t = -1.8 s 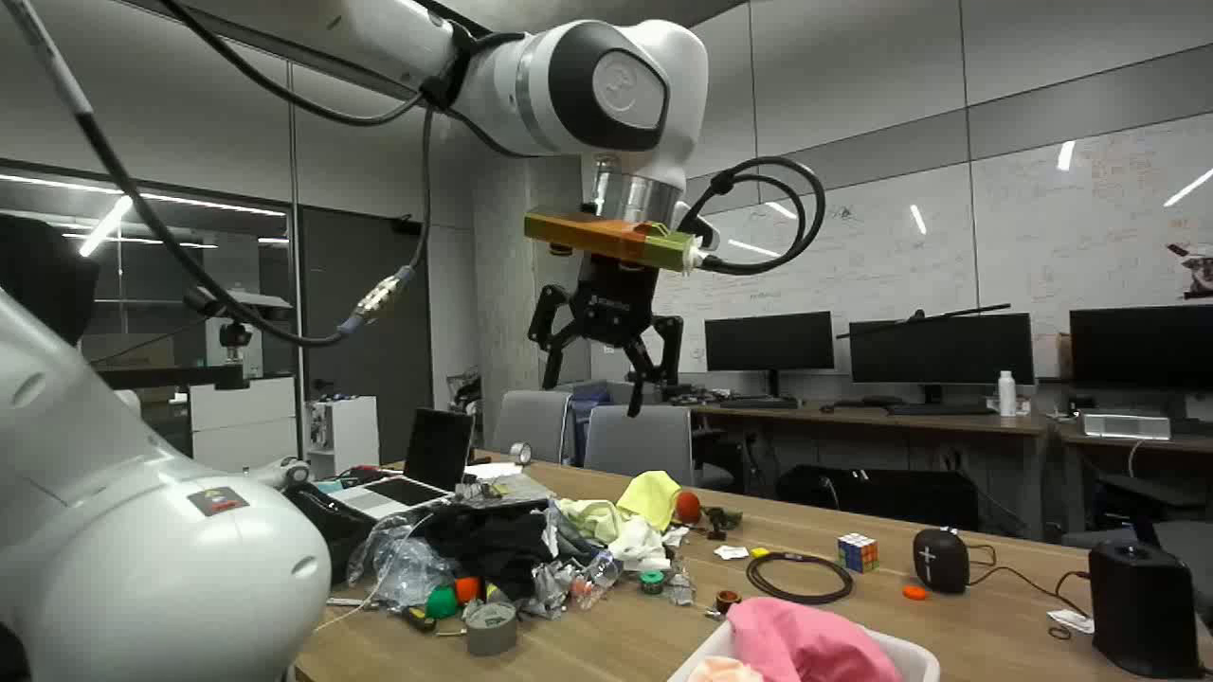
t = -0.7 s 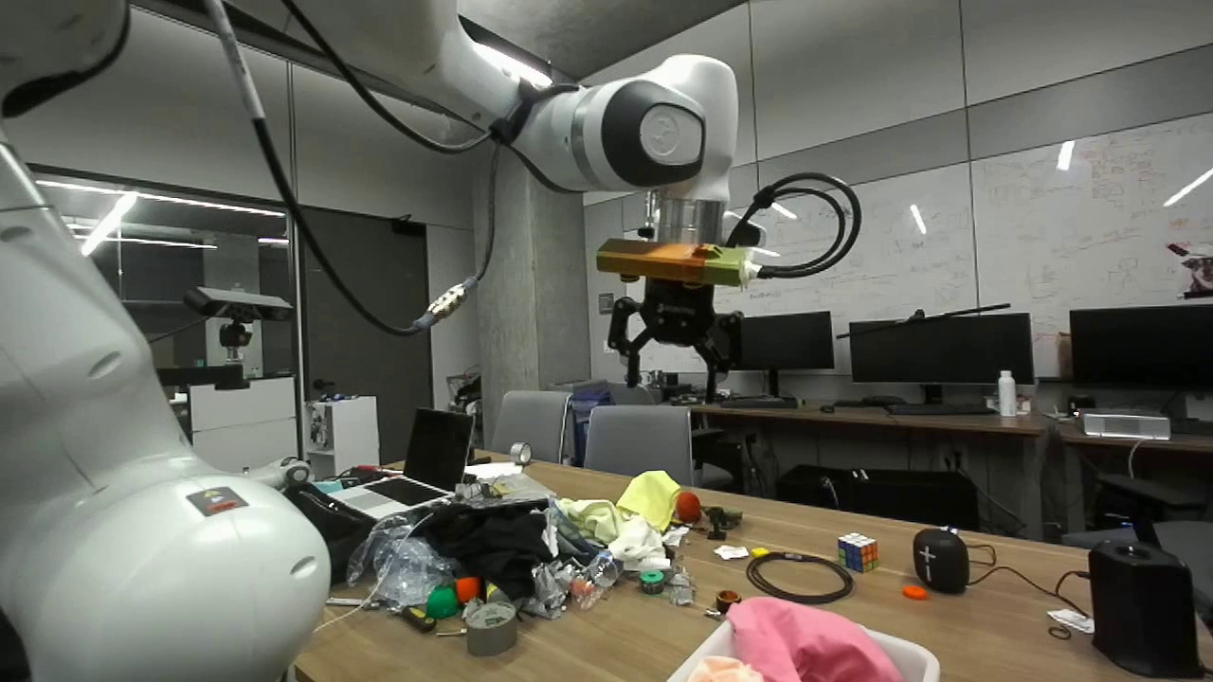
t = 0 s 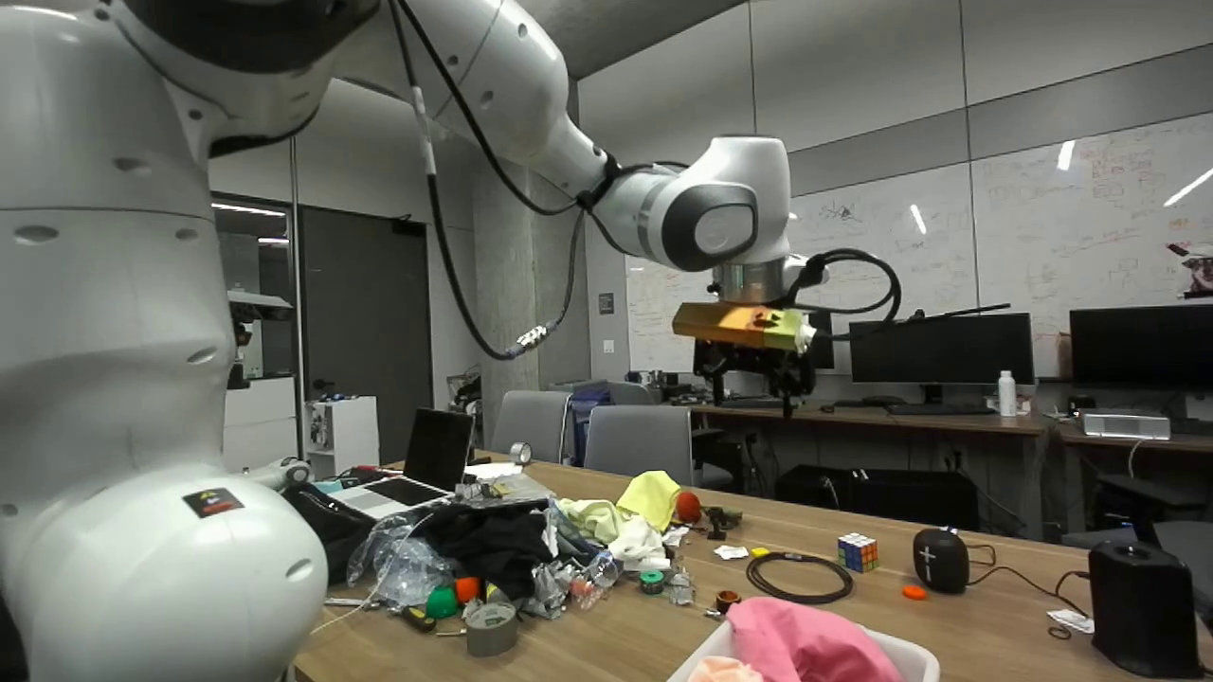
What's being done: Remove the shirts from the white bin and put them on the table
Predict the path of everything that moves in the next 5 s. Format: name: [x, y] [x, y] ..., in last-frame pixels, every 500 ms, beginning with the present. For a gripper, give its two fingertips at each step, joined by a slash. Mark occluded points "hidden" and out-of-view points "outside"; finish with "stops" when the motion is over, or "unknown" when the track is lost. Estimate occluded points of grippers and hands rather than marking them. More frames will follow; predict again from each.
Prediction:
gripper: [788, 417]/[724, 405] [822, 480]/[757, 463] [839, 559]/[774, 532] [850, 640]/[787, 603] [839, 680]/[780, 638] outside/[778, 652] [827, 667]/[772, 629] [819, 675]/[764, 638] outside/[761, 649] outside/[763, 662] outside/[770, 680]

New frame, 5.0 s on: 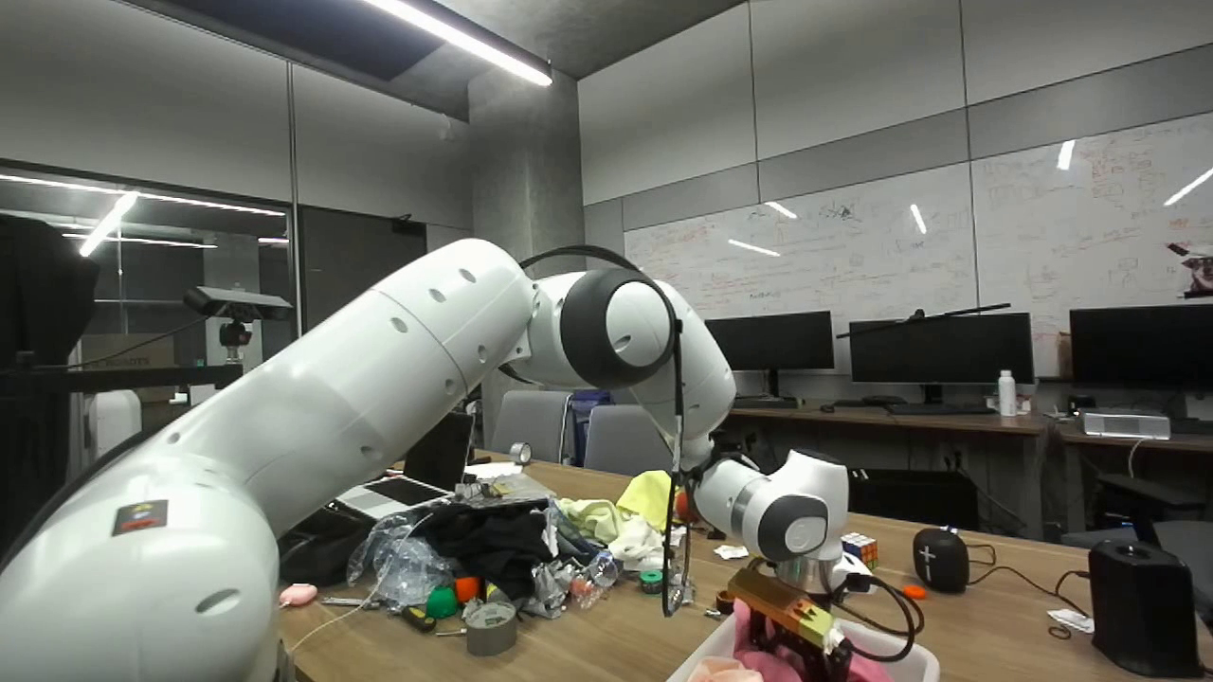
pink shirt: [806, 655] [807, 657] [803, 634] [799, 609] [764, 549] [700, 517] [626, 524] [610, 563] [603, 607] [597, 648] [597, 648]
gripper: outside/[770, 680] outside [804, 656]/[798, 652] [792, 563]/[787, 561] [754, 491]/[750, 490] [690, 462]/[686, 463] [617, 471]/[613, 471] [602, 488]/[580, 492] [638, 484]/[588, 492] [713, 504]/[659, 503] [759, 567]/[703, 548]

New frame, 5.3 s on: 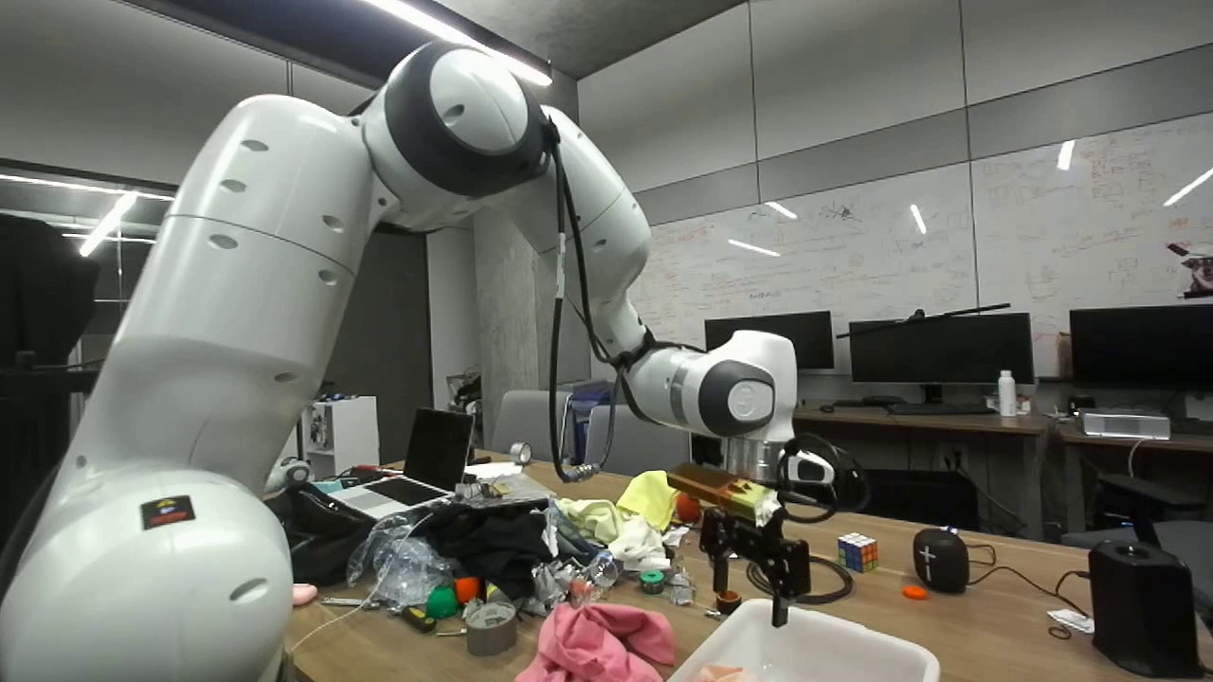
peach shirt: [728, 674] [728, 674] [728, 674] [728, 674] [732, 677] [738, 680] [752, 673] [768, 630] [751, 563] [695, 528] [629, 524]
gripper: [779, 622]/[723, 592] [775, 677]/[723, 637] outside/[718, 663] outside outside outside outside [770, 557]/[768, 557] [737, 453]/[735, 453] [676, 422]/[674, 422] [615, 424]/[613, 424]

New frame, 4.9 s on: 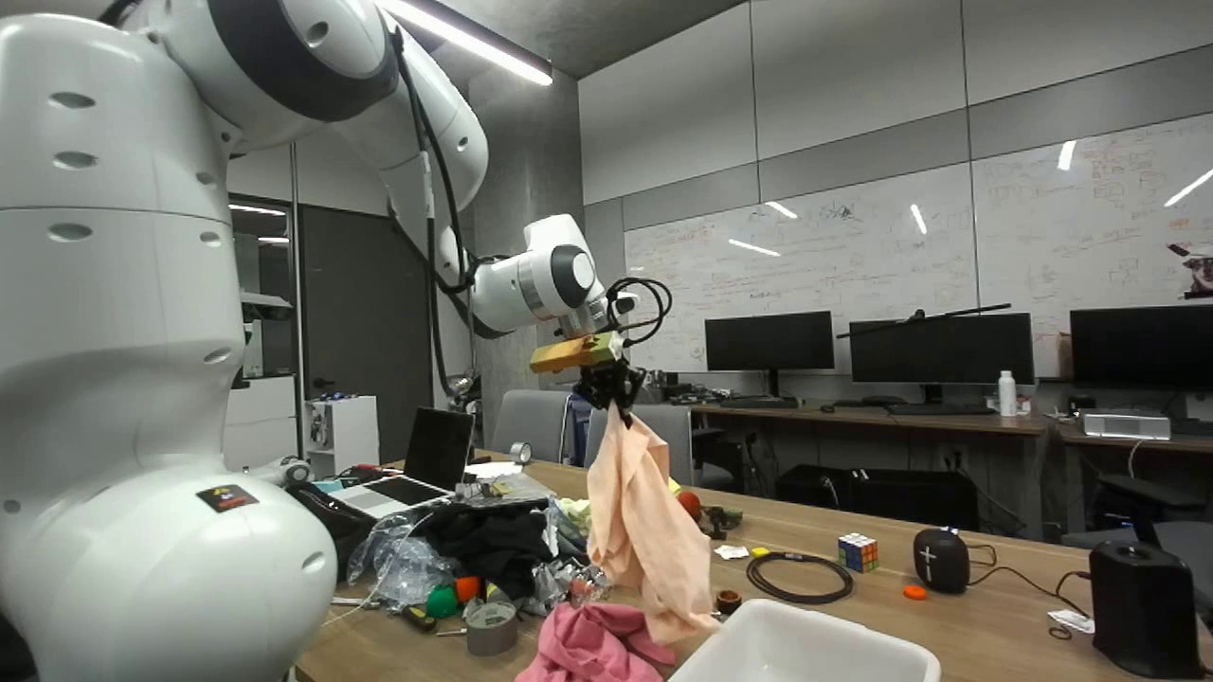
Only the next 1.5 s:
peach shirt: [644, 525] [586, 521] [593, 622] [595, 637]
gripper: [629, 424]/[627, 425] [596, 425]/[594, 425] [612, 425]/[584, 431] [641, 455]/[589, 454]

